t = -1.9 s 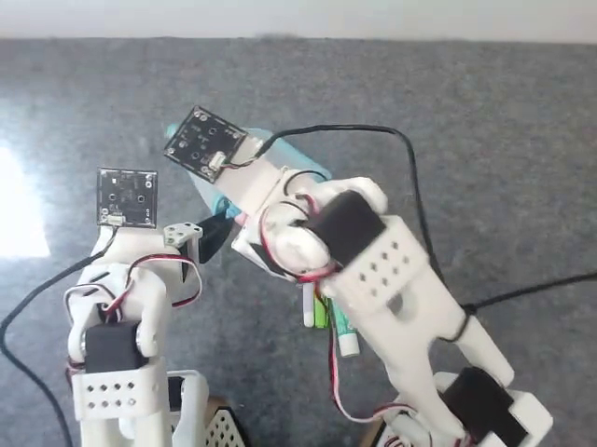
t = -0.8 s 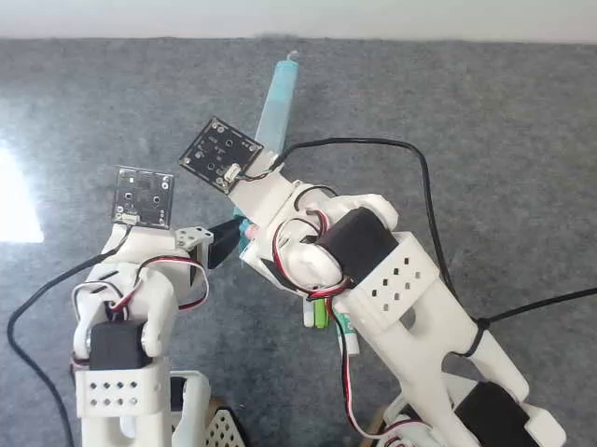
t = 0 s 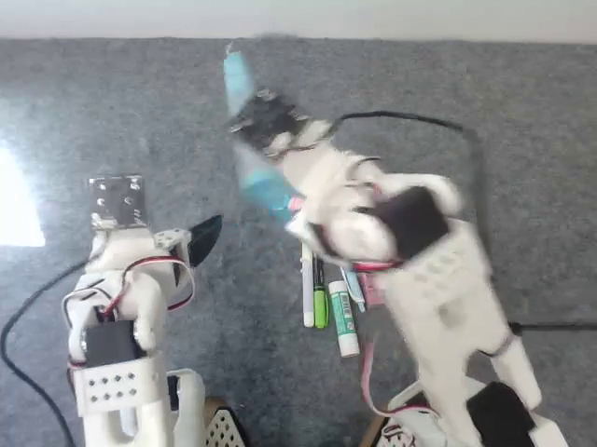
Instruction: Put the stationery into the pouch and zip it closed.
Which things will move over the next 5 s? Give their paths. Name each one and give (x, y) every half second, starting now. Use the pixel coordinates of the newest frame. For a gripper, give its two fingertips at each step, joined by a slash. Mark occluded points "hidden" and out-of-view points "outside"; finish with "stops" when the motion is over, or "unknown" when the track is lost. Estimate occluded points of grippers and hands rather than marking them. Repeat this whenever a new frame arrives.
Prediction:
translucent pouch with blue zipper: (259, 140) (263, 160) (264, 191) (260, 177) (258, 174) (256, 175) (253, 177) (252, 178) (260, 180) (254, 183) (242, 207)
left gripper: (140, 223)/(222, 215) (137, 225)/(219, 217) (142, 233)/(222, 233) (157, 230)/(237, 235) (178, 223)/(259, 231) (184, 222)/(263, 231) (188, 223)/(254, 228) (188, 217)/(225, 214) (185, 207)/(193, 203) (174, 212)/(181, 208) (148, 219)/(158, 216)
right gripper: (297, 208)/(304, 200) (289, 223)/(297, 216) (285, 259)/(292, 251) (272, 222)/(279, 214) (269, 221)/(276, 214) (266, 232)/(274, 225) (271, 233)/(279, 225) (292, 225)/(300, 217) (324, 214)/(332, 207) (328, 223)/(338, 214) (296, 266)/(311, 251)

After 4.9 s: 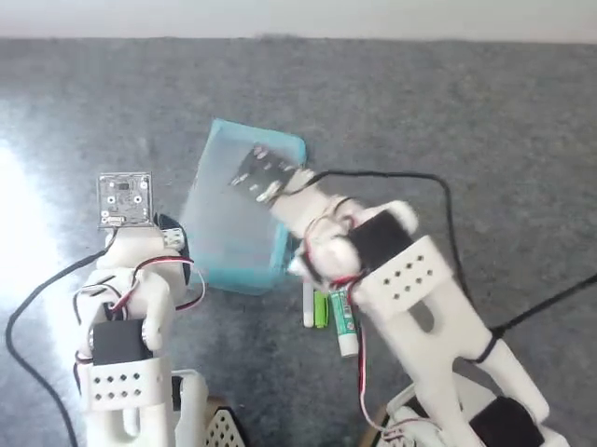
translucent pouch with blue zipper: (243, 207) (239, 210) (239, 210) (239, 210) (239, 210) (239, 210) (240, 209) (249, 154) (244, 142) (238, 130) (233, 123)
left gripper: (151, 217)/(160, 214) (138, 225)/(150, 222) (45, 205)/(63, 207) (29, 176)/(42, 182) (32, 171)/(44, 178) (32, 171)/(44, 178) (39, 162)/(51, 168) (104, 160)/(128, 166) (111, 172)/(157, 173) (117, 183)/(186, 180) (116, 192)/(203, 184)
right gripper: (298, 258)/(312, 244) (288, 300)/(310, 277) (273, 297)/(296, 276) (268, 316)/(288, 289) (288, 321)/(298, 292) (284, 317)/(289, 301) (295, 272)/(301, 264) (296, 182)/(303, 174) (284, 156)/(291, 149) (272, 131)/(280, 124) (265, 118)/(273, 110)

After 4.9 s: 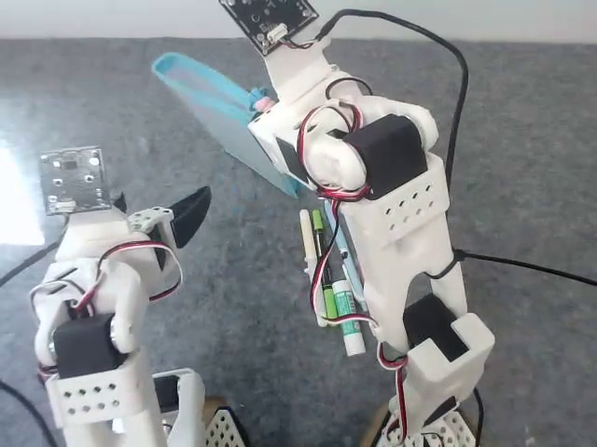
translucent pouch with blue zipper: (234, 121) (231, 129) (236, 151) (248, 178) (251, 179) (254, 179) (255, 182) (254, 186) (248, 189) (219, 186) (188, 185)
left gripper: (122, 193)/(209, 186) (91, 189)/(182, 177) (77, 192)/(169, 177) (91, 202)/(180, 189) (105, 205)/(194, 197) (119, 208)/(208, 205) (135, 212)/(216, 211) (153, 218)/(220, 217) (168, 213)/(200, 216) (155, 216)/(167, 219) (132, 227)/(144, 227)
right gripper: (262, 111)/(271, 103) (275, 145)/(283, 138) (285, 174)/(294, 167) (292, 185)/(301, 179) (300, 186)/(309, 179) (308, 186)/(317, 180) (309, 194)/(317, 187) (305, 207)/(313, 200) (305, 219)/(313, 212) (306, 243)/(323, 229) (316, 272)/(342, 254)

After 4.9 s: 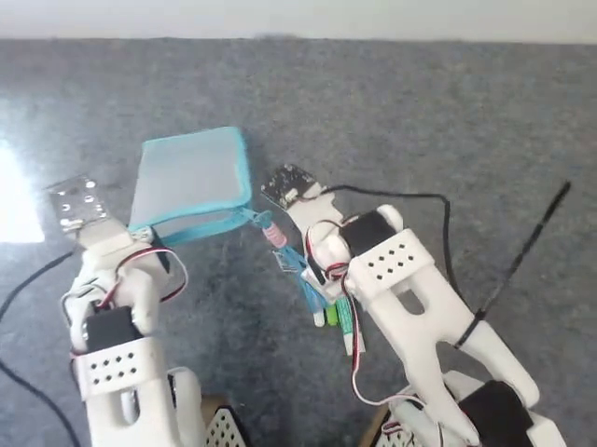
translucent pouch with blue zipper: (191, 185) (177, 186) (168, 186) (168, 186) (169, 186) (170, 185) (170, 185) (170, 185) (170, 185) (203, 178) (255, 185)
small pink case: hidden hidden (370, 280) hidden hidden hidden hidden hidden hidden (369, 242) (333, 251)
left gripper: (133, 226)/(145, 226) (125, 229)/(136, 229) (119, 231)/(131, 230) (119, 231)/(131, 230) (121, 231)/(132, 229) (123, 230)/(134, 228) (123, 230)/(134, 228) (123, 230)/(134, 228) (123, 230)/(134, 228) (162, 229)/(172, 228) (200, 227)/(209, 230)
right gripper: (310, 270)/(336, 251) (341, 278)/(368, 263) (360, 284)/(387, 272) (362, 289)/(386, 277) (374, 280)/(391, 271) (389, 263)/(401, 258) (386, 270)/(398, 265) (384, 278)/(396, 272) (384, 282)/(396, 276) (373, 264)/(385, 257) (329, 257)/(341, 249)

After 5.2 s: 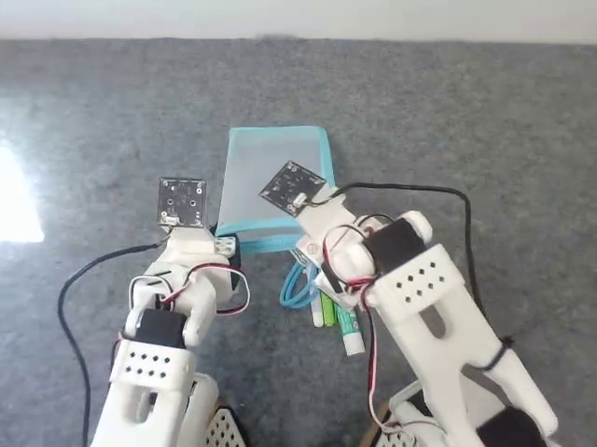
translucent pouch with blue zipper: (276, 189) (269, 183) (252, 174) (251, 175) (253, 185) (251, 186) stops
small pink case: (315, 255) hidden hidden hidden (370, 338) (372, 345) (373, 351) (375, 355) (374, 354) hidden hidden
green and white glue stick: (348, 318) (348, 318) (348, 318) (343, 320) (340, 320) (340, 319) (340, 318) (340, 317) hidden (340, 305) (340, 305)
left gripper: (214, 226)/(222, 231) (213, 225)/(221, 230) (211, 223)/(220, 229) (207, 223)/(217, 229) (193, 223)/(202, 229) (189, 223)/(198, 229) (184, 222)/(194, 228) stops
right gripper: (309, 257)/(320, 248) (290, 231)/(301, 223) (254, 198)/(265, 190) (259, 211)/(273, 201) (311, 264)/(332, 251) (319, 288)/(342, 274) (326, 313)/(352, 298) (334, 335)/(360, 319) (344, 334)/(363, 322) (362, 294)/(376, 287) (364, 260)/(377, 253)

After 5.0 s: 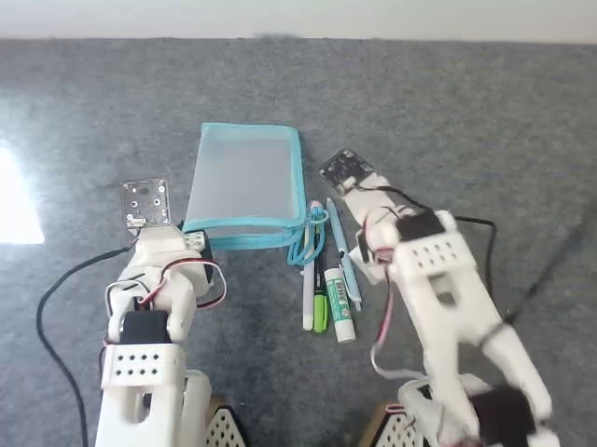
translucent pouch with blue zipper: (246, 186) (246, 186) (246, 186) (246, 186) (255, 184) (255, 184) (245, 177) (233, 170) (235, 172) (244, 180) (244, 181)
small pink case: hidden hidden hidden hidden (326, 266) hidden hidden hidden (200, 173) (209, 172) (208, 173)
left gripper: (181, 222)/(190, 228) (181, 222)/(190, 228) (181, 222)/(190, 228) (181, 222)/(190, 228) (194, 223)/(203, 228) (194, 223)/(203, 228) (193, 224)/(202, 229) (197, 223)/(206, 228) (195, 224)/(204, 228) (194, 224)/(203, 229) (188, 223)/(198, 229)
right gripper: (364, 260)/(377, 253) (363, 264)/(376, 258) (366, 283)/(379, 277) (382, 276)/(396, 270) (332, 285)/(343, 276) (274, 251)/(285, 242) (247, 213)/(258, 205) (234, 193)/(247, 183) (251, 202)/(273, 189) (315, 253)/(338, 240) (326, 271)/(353, 259)

